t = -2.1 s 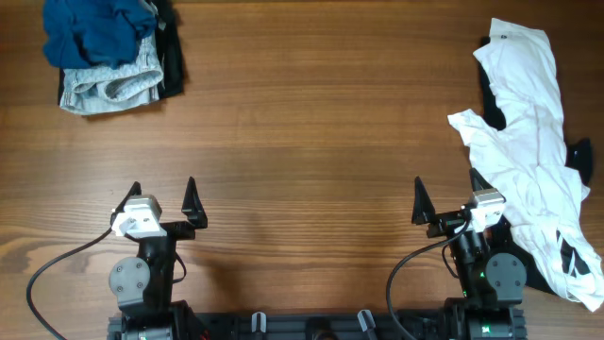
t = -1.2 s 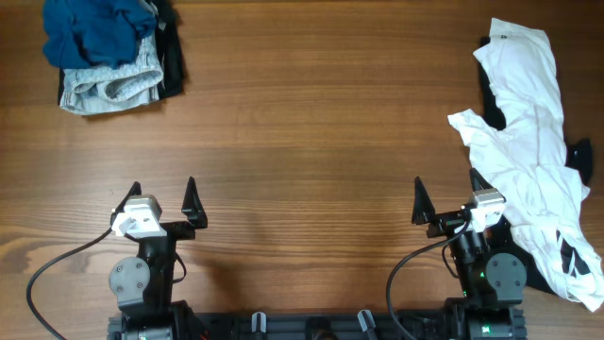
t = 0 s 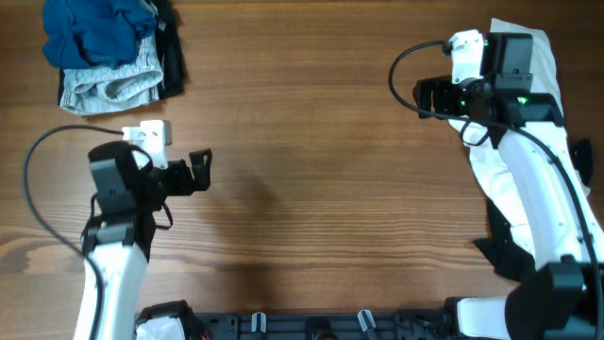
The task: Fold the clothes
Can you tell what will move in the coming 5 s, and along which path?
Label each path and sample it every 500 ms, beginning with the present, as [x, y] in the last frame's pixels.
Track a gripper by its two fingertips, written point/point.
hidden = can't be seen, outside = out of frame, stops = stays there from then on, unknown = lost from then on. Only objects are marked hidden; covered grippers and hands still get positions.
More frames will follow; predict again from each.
white Puma t-shirt: [530, 162] [530, 162] [497, 157] [446, 149] [407, 146] [364, 157] [338, 165] stops
robot's left gripper: [162, 152]/[207, 152] [188, 163]/[223, 156] [186, 160]/[221, 151] [138, 135]/[170, 119] [112, 152]/[141, 129] [95, 159]/[127, 133] [168, 184]/[206, 175] [175, 229]/[209, 206] [188, 232]/[200, 222] [192, 190]/[192, 190] [178, 182]/[178, 182]
robot's right gripper: [417, 90]/[464, 84] [440, 117]/[476, 126] [452, 119]/[452, 119] [324, 93]/[324, 93] [248, 138]/[248, 138] [219, 154]/[259, 125] [438, 111]/[485, 132] [429, 120]/[473, 139] [429, 122]/[471, 140] [436, 176]/[461, 189] [414, 200]/[435, 213]

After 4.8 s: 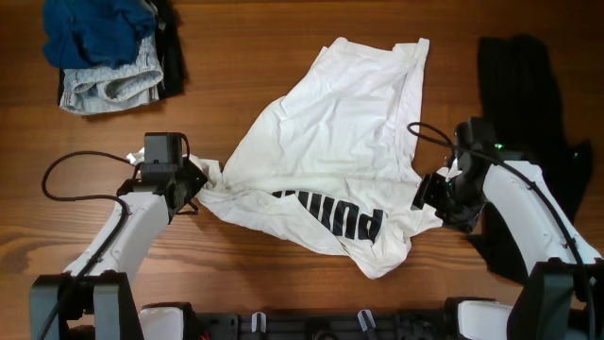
white Puma t-shirt: [336, 164] [335, 164] [336, 139] [338, 113] [199, 153] [152, 180] [167, 182] stops
robot's left gripper: [184, 181]/[184, 181] [178, 182]/[178, 182] [178, 182]/[178, 182] [147, 116]/[147, 116] [51, 51]/[51, 51] outside outside [94, 76]/[152, 57] [62, 96]/[120, 71] stops
robot's right gripper: [415, 207]/[443, 223] [421, 196]/[432, 203] [423, 208]/[427, 210] [506, 106]/[506, 106] outside [506, 33]/[520, 40] [491, 31]/[511, 40] [292, 86]/[314, 84] [212, 130]/[238, 125] [227, 130]/[227, 130] [209, 115]/[248, 106]

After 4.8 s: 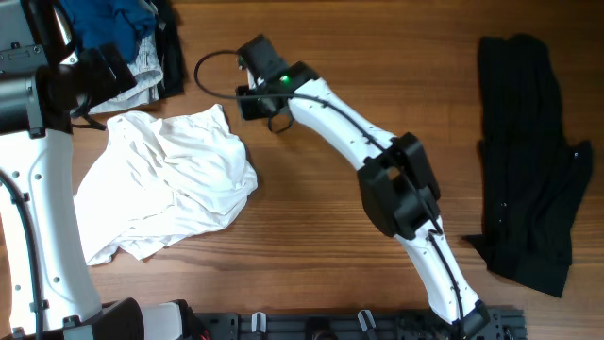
white Puma t-shirt: [167, 182] [167, 182] [167, 182] [168, 181] [169, 180] [169, 180] [169, 180] [216, 153] [309, 109] [353, 95] [353, 95]
robot's left gripper: [62, 97]/[120, 72] [62, 97]/[120, 72] [62, 97]/[120, 72] [63, 98]/[120, 73] [78, 94]/[131, 70] [64, 105]/[115, 78] [56, 111]/[107, 82] [57, 109]/[108, 81] [104, 82]/[156, 63] [130, 103]/[182, 88] [156, 115]/[204, 102]
robot's right gripper: [248, 106]/[249, 106] [191, 138]/[229, 127] [221, 120]/[241, 116] [235, 128]/[235, 128] [322, 61]/[339, 63] [238, 116]/[275, 101] [241, 116]/[242, 116] [305, 47]/[305, 47] outside [364, 88]/[404, 95] [335, 142]/[367, 147]

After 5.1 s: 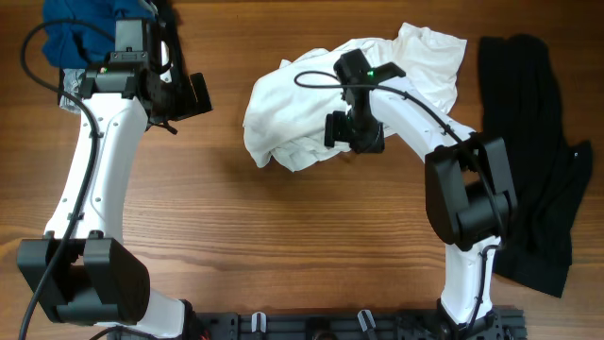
white Puma t-shirt: [353, 95] [357, 96] [377, 97] [393, 97] [393, 97] [393, 98] [363, 113] [325, 132] [334, 131] stops
robot's left gripper: [156, 114]/[204, 101] [156, 113]/[203, 99] [174, 107]/[222, 95] [260, 103]/[304, 111] [289, 128]/[326, 136] [305, 135]/[305, 135] [210, 81]/[210, 81] [205, 91]/[205, 91] [219, 104]/[263, 103] [192, 150]/[222, 135] [205, 145]/[218, 138]
robot's right gripper: [333, 145]/[364, 150] [357, 149]/[357, 149] [481, 89]/[481, 89] [488, 61]/[488, 61] [488, 62]/[488, 62] [488, 62]/[488, 62] [487, 65]/[487, 65] [500, 91]/[501, 91] [451, 43]/[476, 55] [444, 44]/[471, 56] [444, 45]/[471, 58]

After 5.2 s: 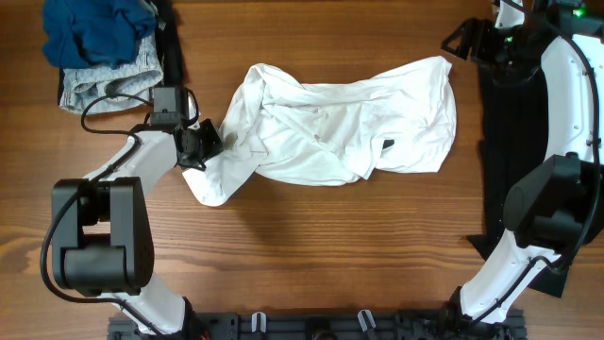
white Puma t-shirt: [336, 131] [323, 129] [316, 129] [314, 129] [314, 129] [318, 132] [318, 132] [316, 132] [313, 133] [299, 129] [219, 115]
robot's left gripper: [212, 146]/[217, 143] [168, 98]/[168, 98] [162, 100]/[163, 100] [164, 107]/[164, 106] [164, 108]/[164, 108] [159, 156]/[188, 144] [178, 167]/[197, 156] [175, 161]/[188, 154] [162, 128]/[166, 126] [146, 81]/[146, 81] outside
robot's right gripper: [443, 46]/[471, 59] [389, 109]/[416, 116] [367, 152]/[392, 157] [364, 143]/[391, 146] [368, 132]/[369, 133] [390, 122]/[390, 122] [391, 122]/[391, 122] [391, 121]/[391, 121] [391, 121]/[391, 121] [422, 76]/[422, 76] [487, 30]/[507, 38]

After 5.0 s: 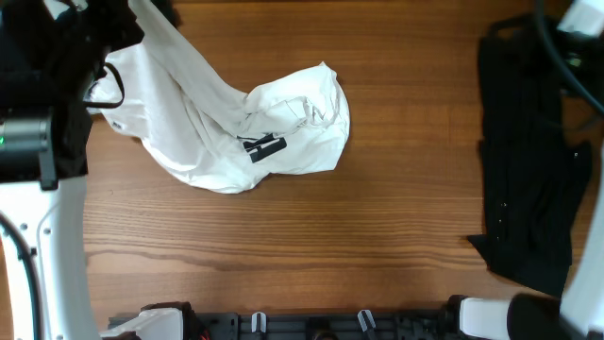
white Puma t-shirt: [219, 115] [234, 123] [234, 123] [244, 115] [264, 111] [298, 140] [356, 82] [361, 25] [365, 69] [378, 107] [357, 127]
robot's left gripper: outside [124, 6]/[125, 6] [122, 17]/[123, 17] [124, 21]/[124, 21] outside [110, 16]/[110, 16] outside outside [180, 104]/[180, 104] [196, 157]/[197, 157] [197, 132]/[197, 132]
robot's right gripper: [487, 30]/[507, 38] [292, 115]/[318, 111] [282, 107]/[302, 102] [292, 114]/[293, 114] [474, 7]/[474, 7] outside outside outside [522, 66]/[522, 66] [508, 161]/[509, 162] [489, 124]/[489, 124]

